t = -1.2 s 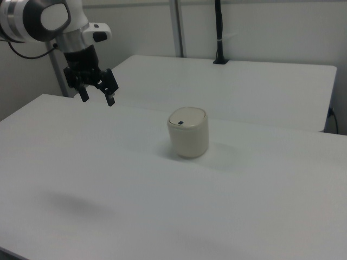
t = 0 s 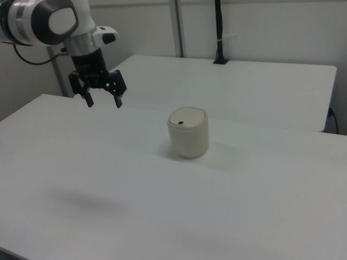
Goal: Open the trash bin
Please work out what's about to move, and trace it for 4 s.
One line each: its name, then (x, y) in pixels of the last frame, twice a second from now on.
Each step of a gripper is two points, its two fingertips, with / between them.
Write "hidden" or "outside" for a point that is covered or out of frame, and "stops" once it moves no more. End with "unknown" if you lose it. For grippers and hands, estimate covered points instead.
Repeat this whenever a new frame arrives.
gripper: (120, 106)/(93, 106) (140, 104)/(134, 103) (173, 100)/(173, 100) (185, 113)/(185, 113) (185, 122)/(185, 122) (181, 103)/(181, 103) (149, 92)/(144, 88) (111, 100)/(94, 89) (112, 105)/(90, 101)

